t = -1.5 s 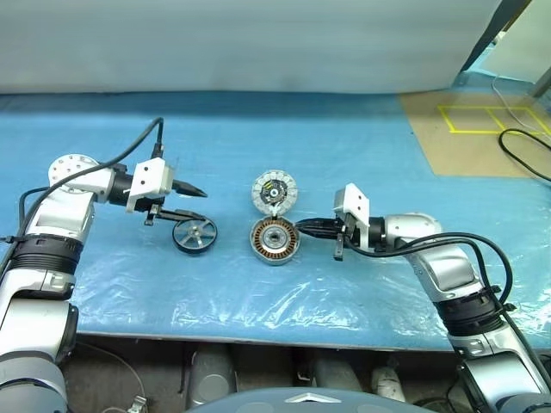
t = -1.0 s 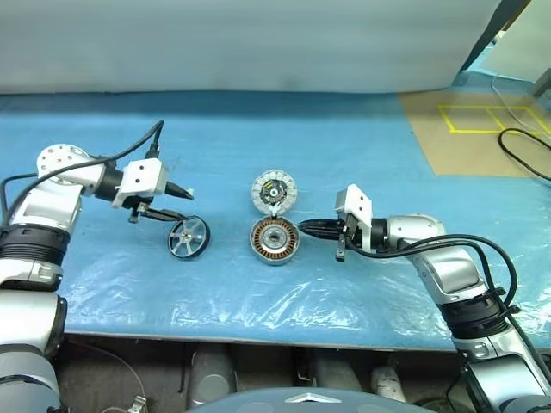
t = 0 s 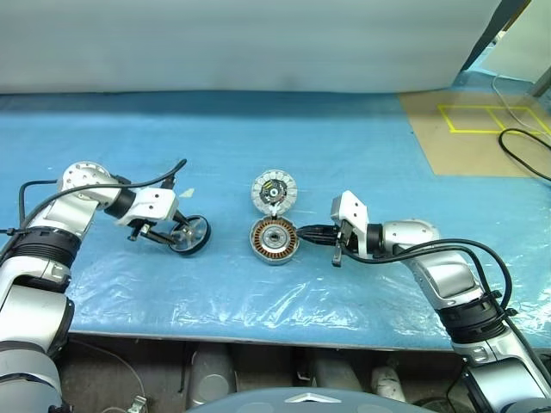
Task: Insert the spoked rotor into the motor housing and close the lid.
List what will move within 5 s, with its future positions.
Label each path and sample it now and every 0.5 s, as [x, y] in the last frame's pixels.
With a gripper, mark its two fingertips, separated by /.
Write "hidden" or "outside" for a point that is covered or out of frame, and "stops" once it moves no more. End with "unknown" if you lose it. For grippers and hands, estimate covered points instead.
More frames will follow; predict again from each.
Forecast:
spoked rotor: [189, 235] [195, 231] [200, 228] [200, 227] [199, 226] [200, 223] [206, 211] [211, 199] [238, 200] [256, 209] [262, 221]
left gripper: [189, 224]/[177, 244] [196, 220]/[184, 240] [204, 217]/[191, 237] [205, 216]/[192, 236] [204, 216]/[192, 235] [205, 213]/[193, 233] [207, 201]/[199, 223] [210, 188]/[206, 213] [235, 190]/[233, 214] [253, 200]/[251, 223] [259, 211]/[256, 234]
right gripper: [296, 230]/[297, 233] [296, 231]/[297, 234] [296, 232]/[297, 236] [295, 233]/[296, 236] [294, 233]/[295, 236] [293, 231]/[294, 234] [297, 219]/[298, 223] [301, 208]/[301, 211] [310, 228]/[310, 232] [311, 237]/[311, 240] [314, 239]/[313, 242]

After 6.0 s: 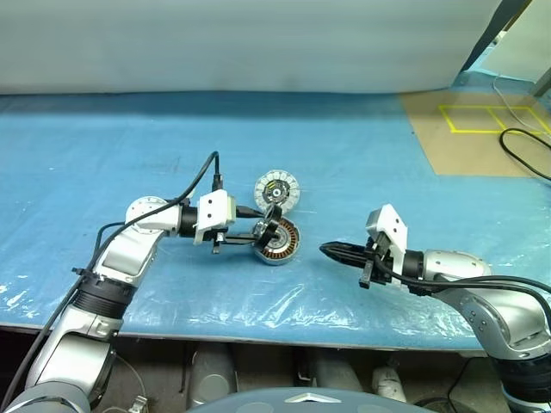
spoked rotor: [268, 227] [266, 229] [264, 230] [278, 230] [284, 231] [286, 231] stops
left gripper: [265, 215]/[260, 239] [264, 216]/[258, 241] [263, 218]/[257, 242] [266, 206]/[260, 240] [270, 198]/[265, 234] [283, 194]/[273, 232] [287, 209]/[266, 237] [292, 213]/[272, 231] [295, 214]/[277, 231] [292, 222]/[273, 236] [289, 223]/[270, 238]

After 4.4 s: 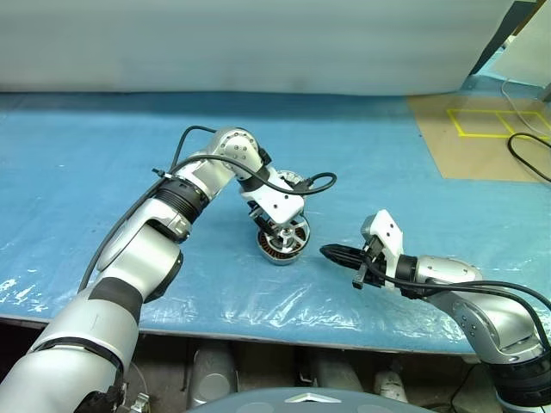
spoked rotor: [288, 233] [288, 233] [289, 228] [287, 221] [284, 216] [278, 217] [272, 224] [271, 227] [269, 230] [272, 231] [291, 231]
left gripper: [293, 221]/[275, 236] [288, 224]/[269, 239] [293, 220]/[274, 234] [290, 210]/[278, 228] [282, 204]/[275, 226] [274, 206]/[268, 227] [268, 213]/[263, 233] [267, 216]/[262, 235] [266, 219]/[260, 238] [267, 219]/[261, 238] [276, 211]/[268, 234]
right gripper: [320, 248]/[320, 251] [323, 250]/[323, 253] [321, 248]/[321, 252] [318, 241]/[318, 244] [319, 233]/[319, 237] [325, 243]/[325, 246] [328, 257]/[328, 260] [326, 255]/[325, 258] [324, 253]/[323, 255] stops

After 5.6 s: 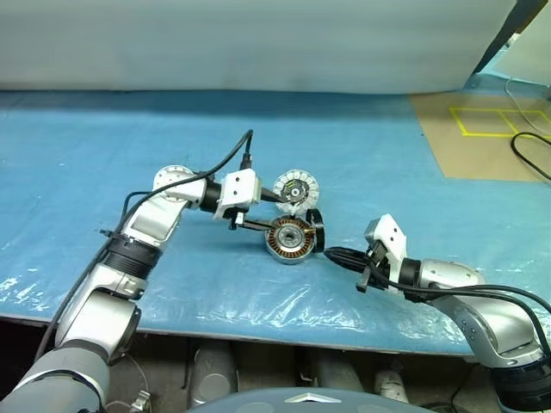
spoked rotor: [315, 231] [314, 221] [335, 212] [339, 210] [337, 210] [336, 210] [336, 210] [337, 211] [326, 198] [300, 201] [249, 214]
round motor lid with circuit board: [295, 192] [284, 190] stops
left gripper: [286, 200]/[276, 228] [282, 188]/[281, 218] [262, 196]/[269, 221] [262, 202]/[271, 225] [267, 205]/[278, 229] [270, 208]/[282, 232] [275, 211]/[284, 235] [277, 212]/[286, 236] [276, 209]/[286, 233] [259, 199]/[272, 222] [220, 182]/[236, 199]
right gripper: [325, 250]/[324, 253] [327, 235]/[326, 239] [351, 234]/[343, 250] [351, 220]/[344, 240] [345, 203]/[339, 222] [339, 203]/[337, 225] [337, 212]/[339, 238] [338, 219]/[336, 232] [328, 203]/[325, 210] [299, 200]/[296, 206] [247, 211]/[245, 216]

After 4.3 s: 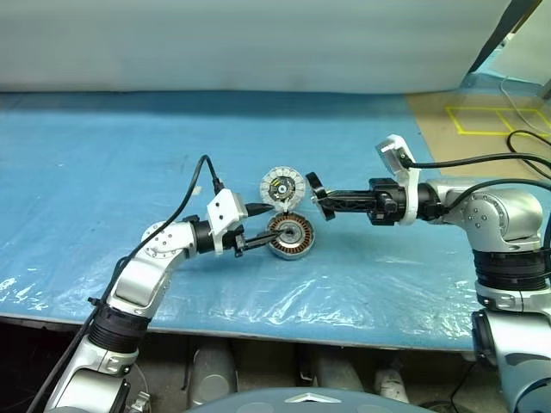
spoked rotor: [320, 196] [269, 209] [218, 222] [214, 228] [204, 231] [175, 240] [170, 242] [170, 241] [171, 240] [172, 239] [180, 238]
left gripper: [275, 206]/[286, 231] [236, 189]/[250, 208] [197, 171]/[215, 185] [199, 169]/[217, 182] [198, 174]/[213, 190] [179, 188]/[190, 211] [163, 211]/[167, 239] [157, 242]/[153, 270] [164, 249]/[159, 275] [173, 249]/[167, 274] [179, 250]/[174, 272]
right gripper: [319, 195]/[317, 202] [267, 207]/[265, 212] [215, 218]/[214, 223] [220, 217]/[218, 221] [246, 210]/[243, 215] [278, 206]/[276, 214] [287, 209]/[285, 217] [289, 215]/[288, 222] stops

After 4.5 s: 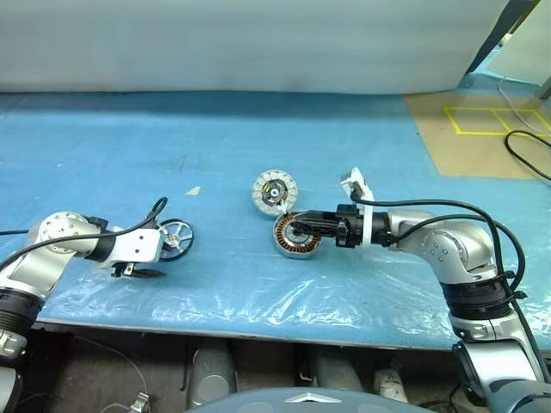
spoked rotor: [172, 239] [180, 238] [187, 237] [193, 236] [191, 233] [221, 216] [234, 221] [240, 227] [228, 236] [198, 246] [181, 251]
left gripper: [173, 249]/[167, 274] [179, 250]/[174, 272] [185, 252]/[182, 269] [191, 253]/[188, 265] [193, 250]/[190, 256] [225, 225]/[228, 230] [234, 214]/[238, 218] [233, 211]/[237, 215] [218, 221]/[221, 225] [183, 233]/[188, 237] [160, 242]/[164, 245]
right gripper: [291, 217]/[289, 225] [291, 217]/[289, 224] [291, 217]/[289, 224] [291, 217]/[289, 224] [292, 217]/[290, 224] [290, 220]/[288, 227] [292, 225]/[289, 231] [294, 228]/[291, 235] [294, 230]/[292, 237] [295, 232]/[292, 240] [295, 234]/[292, 242]

